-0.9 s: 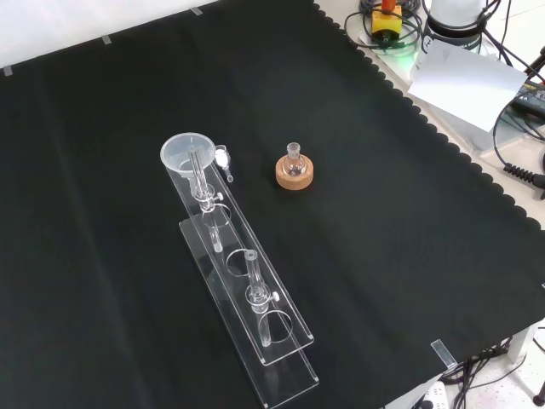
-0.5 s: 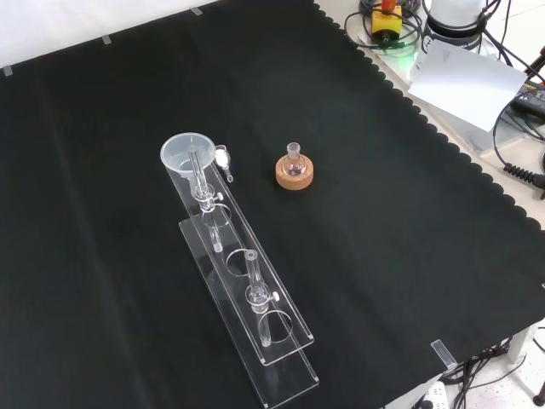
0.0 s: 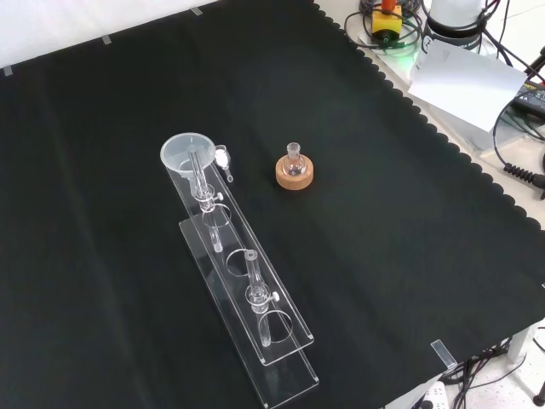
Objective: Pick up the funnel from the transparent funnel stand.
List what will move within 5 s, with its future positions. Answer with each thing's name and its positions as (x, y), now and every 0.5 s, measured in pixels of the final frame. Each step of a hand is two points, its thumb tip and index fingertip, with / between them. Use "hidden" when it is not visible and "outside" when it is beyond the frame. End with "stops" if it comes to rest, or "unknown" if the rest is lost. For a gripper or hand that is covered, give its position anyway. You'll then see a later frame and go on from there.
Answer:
white five-fingered robot hand: outside outside outside (185, 56)/(124, 50) (195, 98)/(134, 95) (208, 122)/(138, 120) (222, 139)/(142, 138) (232, 150)/(148, 156) (229, 154)/(145, 159) (228, 159)/(145, 165) (227, 163)/(147, 170)

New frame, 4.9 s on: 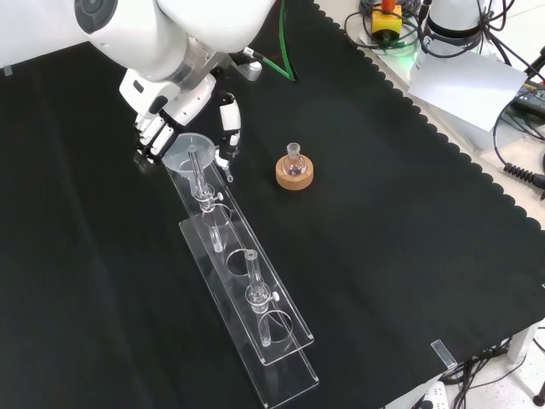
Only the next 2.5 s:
translucent plastic funnel: (188, 158) (191, 157) (194, 155) (198, 147) (204, 113) (209, 87)
white five-fingered robot hand: (227, 164)/(146, 170) (228, 161)/(152, 169) (230, 159)/(159, 169) (233, 151)/(165, 162) (242, 119)/(168, 127) (250, 93)/(171, 99)

